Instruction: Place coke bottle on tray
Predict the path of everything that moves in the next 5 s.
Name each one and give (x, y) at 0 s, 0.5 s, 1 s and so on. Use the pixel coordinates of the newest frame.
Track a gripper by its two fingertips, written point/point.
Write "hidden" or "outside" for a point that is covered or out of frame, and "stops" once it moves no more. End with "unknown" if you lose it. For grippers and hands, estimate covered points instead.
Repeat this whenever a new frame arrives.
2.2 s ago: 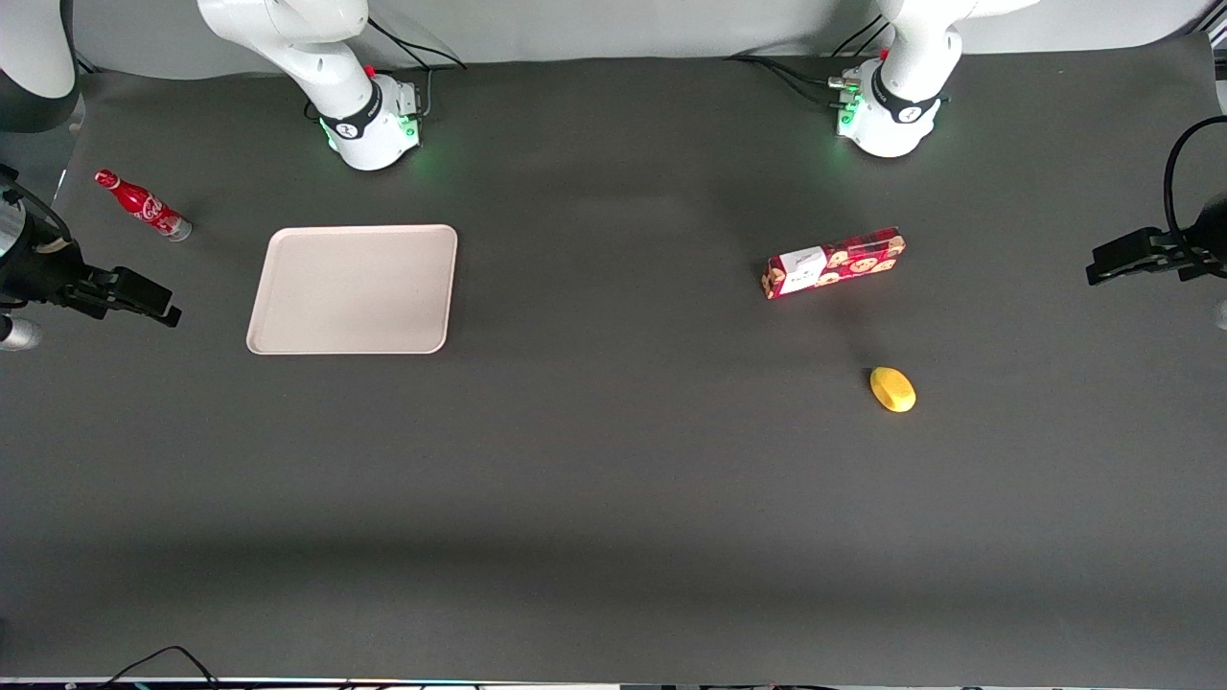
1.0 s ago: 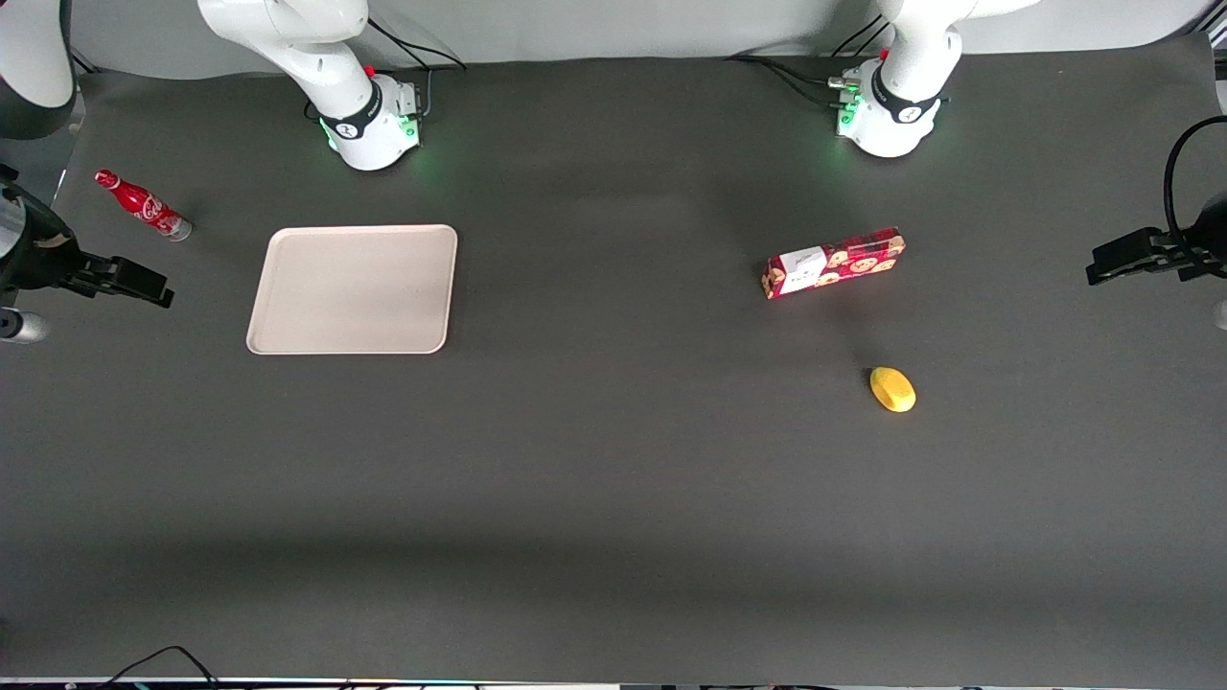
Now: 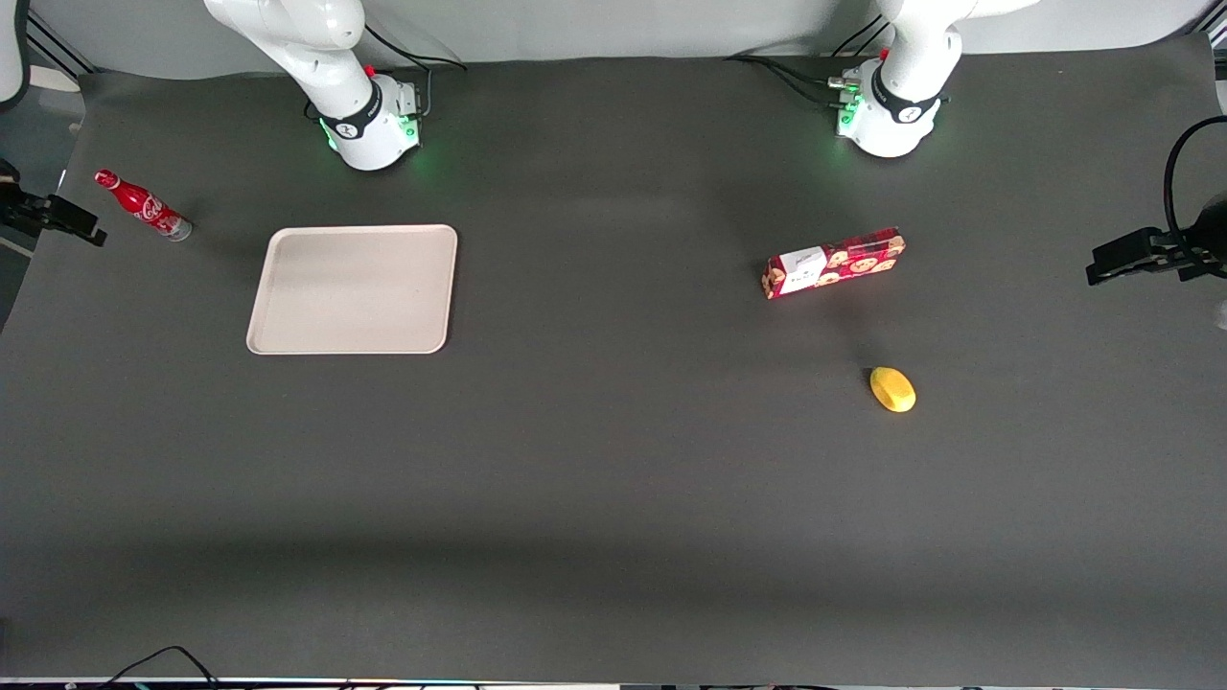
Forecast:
red coke bottle: (146, 207) (146, 207) (146, 207) (146, 207) (146, 207) (145, 207) (145, 207) (144, 207) (118, 209) (93, 211) (74, 215)
gripper: (45, 235)/(105, 243) (24, 174)/(71, 188) (52, 138)/(88, 156) (81, 151)/(111, 169) (86, 164)/(116, 181) (97, 168)/(125, 185) (105, 172)/(127, 186) (115, 179)/(125, 185) (115, 186)/(125, 191) (88, 186)/(99, 190) (20, 178)/(35, 181)

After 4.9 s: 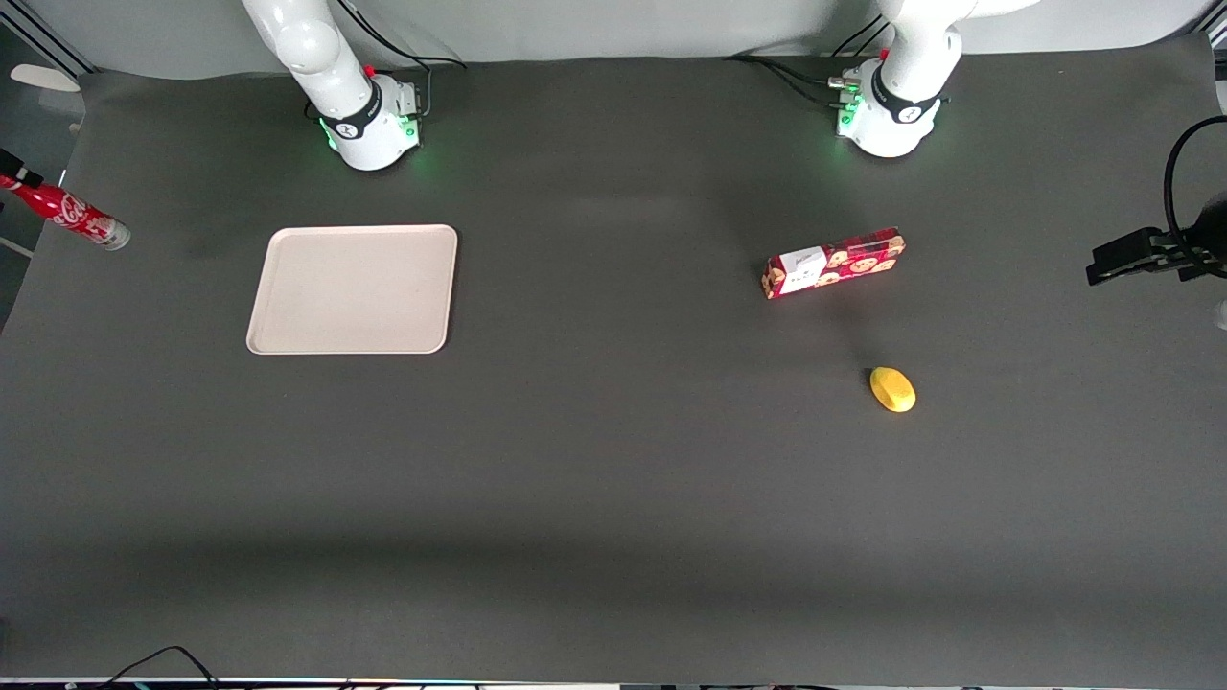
red coke bottle: (71, 213) (91, 229) (110, 246) (153, 264) (212, 282) (233, 290) (247, 296) (256, 299) stops
gripper: (30, 182)/(44, 186) outside/(10, 173) (33, 207)/(53, 208) (125, 241)/(145, 241) (181, 263)/(199, 263) (197, 266)/(214, 267) (216, 271)/(232, 273) (225, 276)/(240, 278) (211, 276)/(251, 285) (144, 290)/(194, 298) (92, 289)/(159, 287)

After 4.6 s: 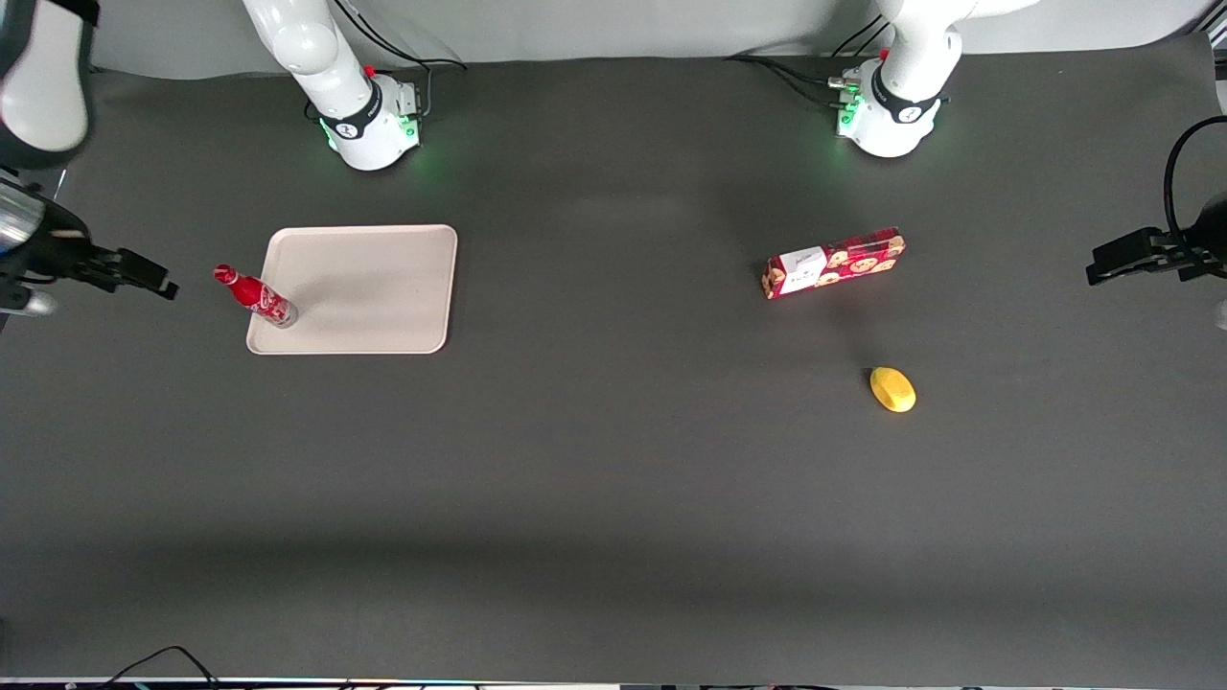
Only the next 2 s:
gripper: (123, 288)/(176, 295) (102, 289)/(172, 285) (99, 277)/(169, 270) (104, 302)/(171, 305) (86, 322)/(152, 327)

